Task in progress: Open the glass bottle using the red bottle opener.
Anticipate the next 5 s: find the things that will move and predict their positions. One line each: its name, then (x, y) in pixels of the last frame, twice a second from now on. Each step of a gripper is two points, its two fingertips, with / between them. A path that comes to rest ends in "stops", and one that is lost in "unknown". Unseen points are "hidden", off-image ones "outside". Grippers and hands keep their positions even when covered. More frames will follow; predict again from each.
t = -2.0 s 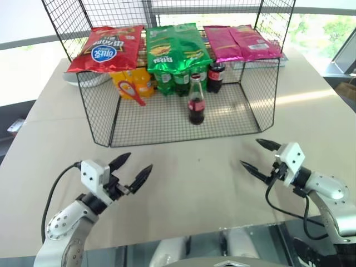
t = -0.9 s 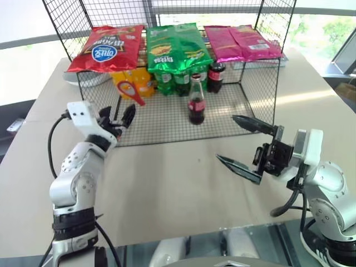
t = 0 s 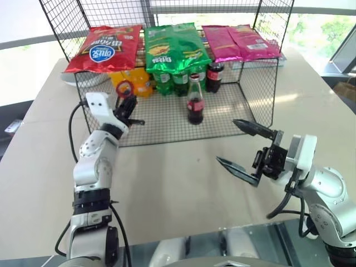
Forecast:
red bottle opener: (126, 92) (128, 93) (128, 90) (127, 90) (129, 90) (133, 97) (157, 116) (174, 122) (178, 125) (181, 129) (182, 129)
left gripper: (127, 96)/(135, 96) (122, 102)/(135, 104) (116, 88)/(130, 87) (118, 85)/(127, 87) (126, 86)/(131, 87) (132, 93)/(135, 94) (157, 112)/(160, 113) (175, 119)/(178, 120) (180, 123)/(184, 125) (183, 127)/(187, 129) (181, 125)/(186, 130)
right gripper: (233, 121)/(216, 157) (233, 121)/(216, 157) (231, 120)/(214, 155) (230, 121)/(213, 156) (227, 124)/(211, 158) (227, 126)/(212, 154) (195, 121)/(184, 139) (183, 131)/(173, 143) (181, 135)/(174, 142) (183, 140)/(177, 147) (185, 142)/(180, 150)

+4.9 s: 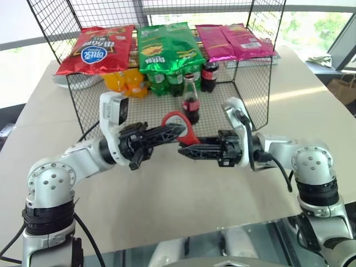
red bottle opener: (181, 129) (189, 130) (219, 129) (228, 128) (229, 122) (229, 115) (230, 107) (223, 110) (215, 114) (210, 116) (207, 116)
glass cola bottle: (191, 101) (191, 101) (194, 101) (195, 101) (197, 111) (199, 123) (201, 136) stops
red metal bottle cap: (189, 76) (189, 76) (194, 76) (195, 76) (197, 86) (200, 100) (202, 113) stops
left gripper: (182, 126)/(186, 128) (178, 124)/(187, 136) (172, 104)/(187, 118) (192, 99)/(204, 105) (199, 105)/(212, 114) (201, 112)/(215, 127) (204, 118)/(219, 140) (203, 119)/(217, 139) (204, 121)/(215, 136) (204, 121)/(214, 135) (202, 121)/(212, 134)
right gripper: (183, 142)/(178, 151) (190, 143)/(186, 148) (217, 139)/(213, 143) (225, 138)/(221, 141) (227, 129)/(224, 133) (230, 118)/(226, 123) (233, 107)/(228, 113) (227, 108)/(224, 114) (222, 110)/(219, 116) (218, 110)/(216, 117) (215, 108)/(213, 116)

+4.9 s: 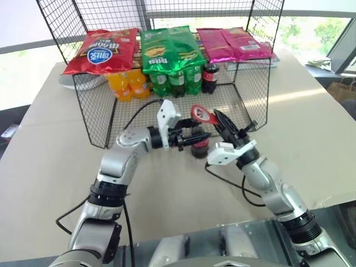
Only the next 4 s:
red bottle opener: (206, 116) (207, 116) (218, 124) (229, 133) (238, 141) (254, 145) (251, 151) (246, 155) (246, 155)
red metal bottle cap: (200, 113) (201, 114) hidden hidden hidden hidden hidden hidden (144, 137)
left gripper: (202, 121)/(211, 134) (203, 122)/(213, 135) (204, 122)/(214, 136) (205, 122)/(215, 136) (205, 122)/(216, 136) (205, 123)/(216, 137) (205, 123)/(216, 137) (198, 124)/(211, 143) (167, 143)/(179, 165)
right gripper: (214, 109)/(212, 117) (216, 106)/(215, 113) (225, 121)/(223, 126) (233, 135)/(230, 140) (239, 147)/(232, 153) (255, 145)/(238, 161) (256, 145)/(237, 159) (255, 144)/(236, 156) (264, 146)/(247, 165)

